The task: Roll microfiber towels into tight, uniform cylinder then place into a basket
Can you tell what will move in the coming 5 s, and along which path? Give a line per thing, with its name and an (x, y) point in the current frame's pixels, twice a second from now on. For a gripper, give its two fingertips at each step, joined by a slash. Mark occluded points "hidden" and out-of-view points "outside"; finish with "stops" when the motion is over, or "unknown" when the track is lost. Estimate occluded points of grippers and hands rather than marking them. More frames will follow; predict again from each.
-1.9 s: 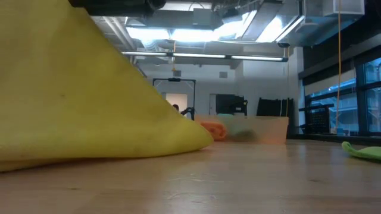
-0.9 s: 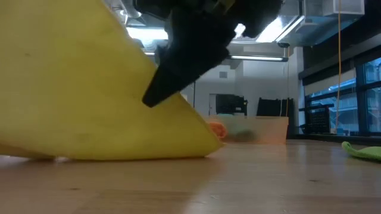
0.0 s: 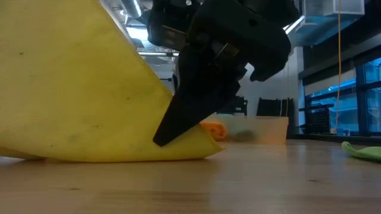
yellow microfiber towel: (79, 95) (94, 86) (135, 71) (168, 62) (173, 66) (169, 74) (168, 79) (171, 80) (193, 105) (208, 125) (208, 125)
robot's left gripper: outside outside outside outside outside (89, 9)/(89, 9) (100, 16)/(100, 16) (97, 9)/(97, 9) (37, 32)/(37, 32) (10, 56)/(10, 56) (49, 106)/(48, 106)
robot's right gripper: (158, 143)/(158, 142) (181, 131)/(180, 131) (205, 23)/(205, 23) outside outside (229, 30)/(229, 30) (222, 46)/(222, 46) (217, 26)/(217, 26) (268, 58)/(268, 58) (268, 86)/(268, 86) (266, 85)/(266, 85)

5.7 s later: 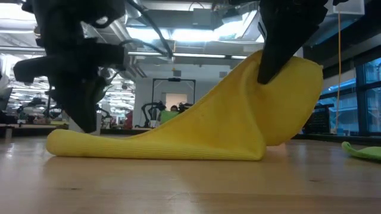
yellow microfiber towel: (208, 125) (208, 125) (208, 125) (205, 126) (186, 129) (177, 131) (177, 129) (176, 125) (173, 119) (163, 119) (161, 126)
robot's left gripper: (91, 131)/(88, 132) (86, 141)/(82, 142) (78, 143)/(76, 143) (81, 136)/(81, 136) (93, 117)/(93, 117) (94, 117)/(94, 117) (90, 117)/(90, 117) (93, 102)/(93, 102) (39, 101)/(39, 101) (4, 95)/(4, 95) (2, 94)/(2, 94)
robot's right gripper: (262, 84)/(262, 84) (262, 84)/(262, 84) (261, 84)/(261, 84) (258, 85)/(258, 85) (242, 97)/(242, 97) (231, 103)/(231, 103) (228, 102)/(229, 102) (234, 97)/(234, 97) (245, 89)/(245, 90) (251, 83)/(249, 86) (307, 75)/(290, 84)

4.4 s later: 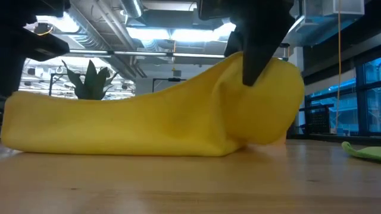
yellow microfiber towel: (164, 118) (162, 124) (160, 131) (160, 131) (160, 132) (160, 133) (158, 134) (164, 113) (154, 86) (138, 71) (148, 77)
robot's left gripper: (8, 95)/(8, 95) (2, 94)/(2, 94) (4, 94)/(4, 94) (7, 94)/(7, 94) (6, 94)/(6, 94) (6, 94)/(6, 94) (6, 94)/(6, 94) (38, 44)/(38, 44) outside outside outside
robot's right gripper: (247, 85)/(246, 86) (293, 73)/(277, 84) (329, 101)/(311, 101) outside/(353, 167) (375, 191)/(346, 173) (351, 185)/(332, 170) (340, 180)/(339, 180) (300, 83)/(300, 83) outside (206, 9)/(206, 9) (206, 25)/(206, 25)

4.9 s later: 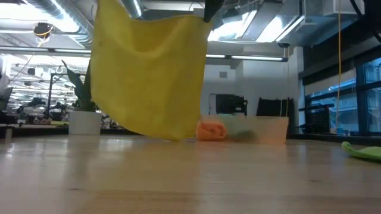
yellow microfiber towel: (149, 75) (142, 86) (137, 101) (130, 117) (125, 124) (127, 125) (134, 125) (129, 131) (134, 137) stops
robot's left gripper: outside (91, 11)/(91, 11) (60, 32)/(60, 32) outside (23, 76)/(23, 76) (40, 86)/(40, 86) (52, 89)/(52, 89) (64, 88)/(64, 88) (69, 88)/(72, 89) (75, 109)/(76, 110) (50, 135)/(51, 139)
robot's right gripper: (206, 22)/(206, 22) (207, 31)/(207, 31) (232, 41)/(232, 41) (266, 94)/(266, 94) (238, 96)/(238, 96) (222, 101)/(222, 101) (228, 114)/(228, 114) (224, 116)/(225, 114) (219, 119)/(223, 113) (212, 123)/(215, 120) (225, 146)/(227, 142)

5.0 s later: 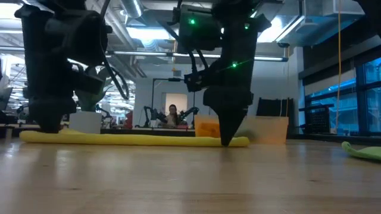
yellow microfiber towel: (134, 139) (110, 139) (92, 141) (92, 143) (92, 144) (88, 146) (82, 147) (78, 147) stops
robot's left gripper: (50, 135)/(51, 139) (14, 144)/(14, 147) outside outside outside outside outside outside outside outside outside
robot's right gripper: (225, 146)/(227, 142) (220, 141)/(223, 135) (201, 137)/(205, 132) (196, 124)/(199, 120) (172, 107)/(177, 106) (176, 132)/(181, 128) (172, 142)/(177, 137) (161, 132)/(165, 128) (118, 85)/(121, 84) outside outside

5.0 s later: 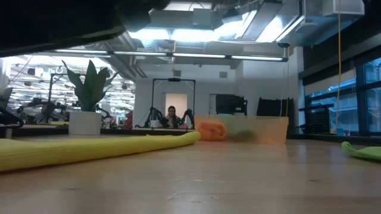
yellow microfiber towel: (77, 150) (77, 150) (77, 150) (77, 150) (77, 150) (77, 149) (68, 141) stops

